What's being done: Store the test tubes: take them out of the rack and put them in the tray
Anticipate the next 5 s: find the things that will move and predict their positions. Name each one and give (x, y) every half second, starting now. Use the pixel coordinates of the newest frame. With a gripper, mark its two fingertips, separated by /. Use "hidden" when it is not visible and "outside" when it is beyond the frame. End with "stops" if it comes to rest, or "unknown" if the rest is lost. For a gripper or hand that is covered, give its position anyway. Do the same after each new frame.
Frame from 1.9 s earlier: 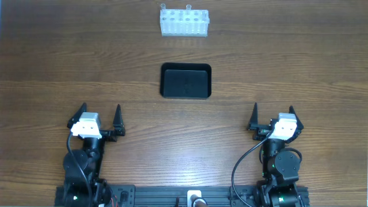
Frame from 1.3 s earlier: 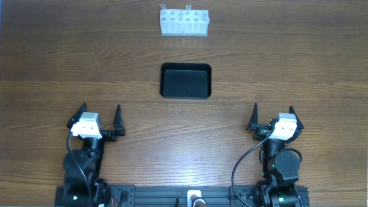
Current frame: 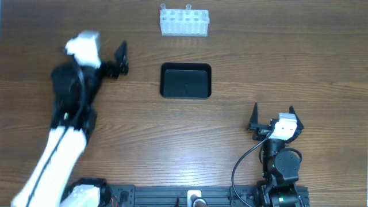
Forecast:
robot's left gripper: (93, 36)/(125, 41) outside/(163, 4) outside (154, 1)/(173, 2) (156, 5)/(171, 5) (160, 5)/(169, 6) (164, 5)/(167, 5) (165, 5)/(167, 5) outside (167, 23)/(170, 24) (173, 51)/(175, 51)

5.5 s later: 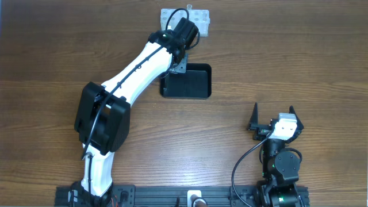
clear test tube: (175, 68) (175, 75) (176, 82) (179, 82) (173, 83) (171, 83) stops
robot's left gripper: (169, 64)/(171, 65) (168, 67)/(171, 67) (164, 56)/(180, 58) (169, 5)/(191, 3) (171, 15)/(188, 14) (172, 11)/(186, 9) (178, 12)/(185, 12) (181, 10)/(184, 9) outside (171, 23)/(174, 23) (170, 58)/(173, 58)

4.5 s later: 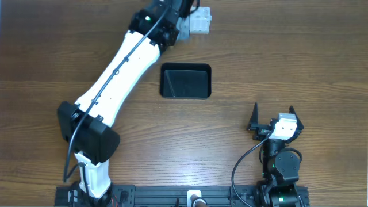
robot's left gripper: (171, 23)/(174, 23) (170, 58)/(173, 58) (173, 64)/(175, 64) (170, 69)/(176, 69) (157, 38)/(185, 35) (75, 30)/(111, 25) (63, 87)/(99, 86) (85, 100)/(116, 102) (89, 103)/(119, 105) stops

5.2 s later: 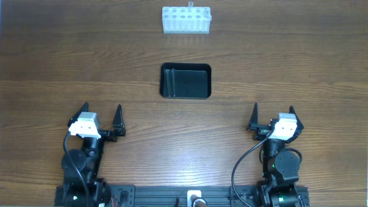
robot's right gripper: (257, 104)/(290, 106) (254, 93)/(287, 93) (212, 49)/(240, 42) (174, 22)/(201, 17) (170, 9)/(195, 7) (171, 6)/(195, 5) (174, 6)/(195, 5) (182, 6)/(196, 6) (188, 6)/(194, 6) (190, 6)/(193, 6) outside

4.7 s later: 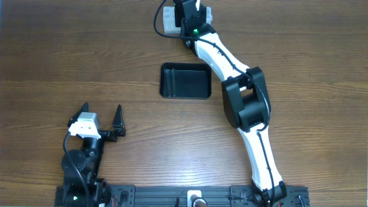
clear test tube: hidden hidden (187, 64) (186, 70) (183, 80) (182, 82) (178, 82) stops
robot's right gripper: (190, 6)/(193, 6) outside (188, 30)/(190, 30) (185, 58)/(187, 58) (183, 66)/(186, 66) (179, 67)/(189, 67) (171, 28)/(196, 26) (199, 7)/(223, 4) (203, 11)/(217, 9) (208, 10)/(211, 10) (209, 9)/(211, 9)

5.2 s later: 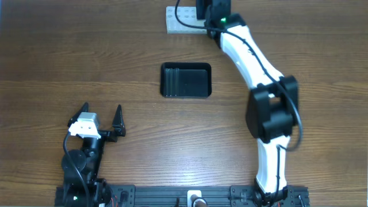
clear test tube: hidden (197, 55) (195, 67) (192, 78) (192, 82) (198, 83) stops
robot's right gripper: outside (209, 14)/(211, 14) (196, 59)/(198, 59) (193, 67)/(196, 67) (191, 67)/(198, 68) (215, 17)/(244, 19) (268, 78)/(303, 84) (269, 101)/(301, 108) (267, 102)/(300, 109) (266, 103)/(298, 109) (257, 104)/(289, 106)

